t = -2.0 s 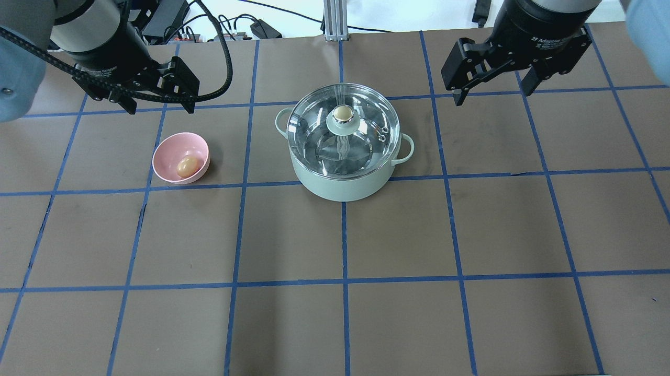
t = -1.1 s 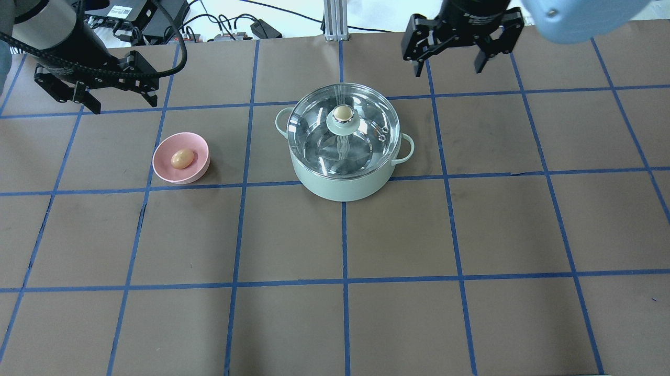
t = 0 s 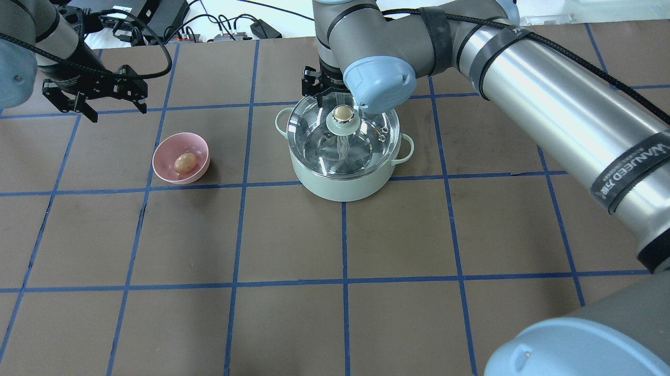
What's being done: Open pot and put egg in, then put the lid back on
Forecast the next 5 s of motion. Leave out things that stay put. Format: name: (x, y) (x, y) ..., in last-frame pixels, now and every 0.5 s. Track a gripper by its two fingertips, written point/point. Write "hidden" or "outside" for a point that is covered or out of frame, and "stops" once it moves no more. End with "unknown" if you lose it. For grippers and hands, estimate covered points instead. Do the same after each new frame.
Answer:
glass pot lid: (343, 129) (343, 129) (343, 129) (343, 129) (343, 128) (353, 113) (433, 111) (479, 129) (490, 139) (502, 149) (505, 150)
brown egg: (185, 163) (185, 163) (185, 163) (185, 163) (185, 163) (185, 163) (185, 163) (184, 163) (182, 162) (179, 161) (174, 152)
robot's left gripper: (99, 119)/(144, 111) (118, 125)/(157, 128) (130, 132)/(165, 138) (144, 143)/(176, 150) (153, 148)/(179, 153) (158, 149)/(183, 155) (164, 153)/(186, 158) (166, 156)/(188, 161) (168, 157)/(190, 163) stops
robot's right gripper: (322, 103)/(363, 108) (322, 111)/(361, 116) (326, 116)/(358, 120) (331, 117)/(353, 119) (330, 112)/(353, 115) (341, 94)/(366, 95) (418, 91)/(448, 90) (476, 120)/(508, 116) (484, 130)/(517, 126) stops

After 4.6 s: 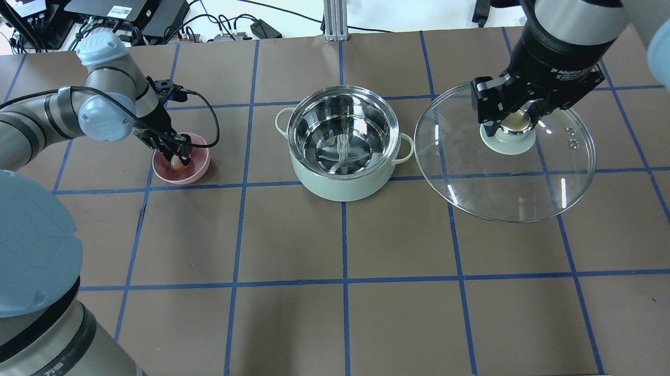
glass pot lid: (505, 150) (505, 150) (505, 150) (505, 150) (505, 149) (506, 146) (522, 141) (533, 140) (533, 140) (530, 140) (533, 133)
brown egg: (179, 161) (173, 150) (167, 138) (208, 125) (263, 111) (311, 112) (327, 119) (332, 128) (334, 138) (336, 142) (340, 143)
robot's left gripper: (171, 158)/(189, 163) (173, 152)/(187, 156) (162, 138)/(178, 142) (186, 119)/(206, 124) (255, 104)/(276, 111) (304, 106)/(324, 113) (321, 113)/(339, 120) (327, 124)/(344, 131) (328, 134)/(344, 140) (330, 139)/(346, 144) (325, 134)/(352, 142)
robot's right gripper: (488, 131)/(521, 127) (488, 132)/(521, 127) (488, 132)/(521, 127) (488, 132)/(521, 127) (488, 130)/(521, 125) (489, 128)/(522, 122) (508, 125)/(541, 118) (515, 124)/(547, 117) (515, 124)/(547, 117) (513, 123)/(546, 116) (516, 117)/(549, 110)

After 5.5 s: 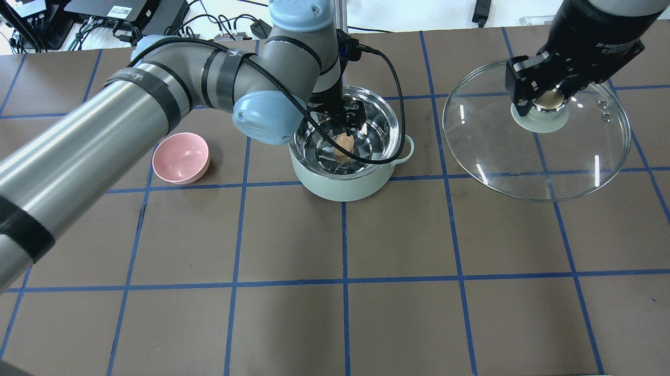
glass pot lid: (536, 128) (514, 106) (403, 104) (366, 116) (340, 125) stops
brown egg: (344, 144) (345, 143) (340, 143) (343, 143) (344, 144) (344, 144) (341, 142) (342, 143) (347, 146) (355, 150) (371, 159)
robot's left gripper: (309, 120)/(349, 132) (245, 104)/(290, 114) (161, 101)/(209, 104) (131, 108)/(180, 107) (129, 107)/(180, 105) (140, 110)/(192, 107) (143, 110)/(195, 106) stops
robot's right gripper: (518, 112)/(552, 105) (500, 89)/(532, 83) (392, 87)/(418, 83) (333, 103)/(356, 102) (328, 110)/(351, 110) (327, 115)/(350, 115) (328, 118)/(350, 117) (330, 120)/(352, 119) (331, 121)/(353, 120) (330, 121)/(351, 120) (324, 120)/(356, 118)

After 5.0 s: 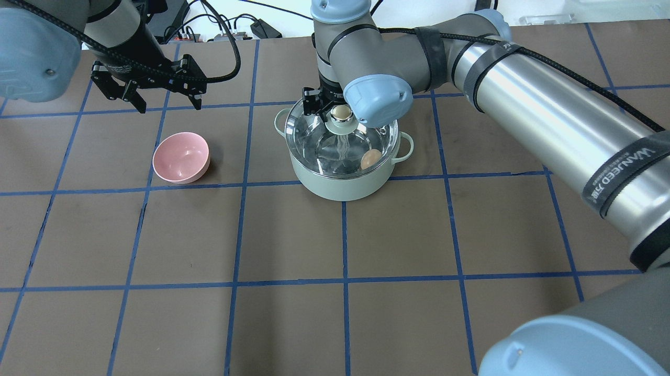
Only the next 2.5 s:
robot's right gripper: (325, 120)/(355, 118) (320, 113)/(362, 111) (363, 96)/(413, 93) (444, 105)/(501, 100) (472, 114)/(532, 109) (472, 114)/(532, 109)

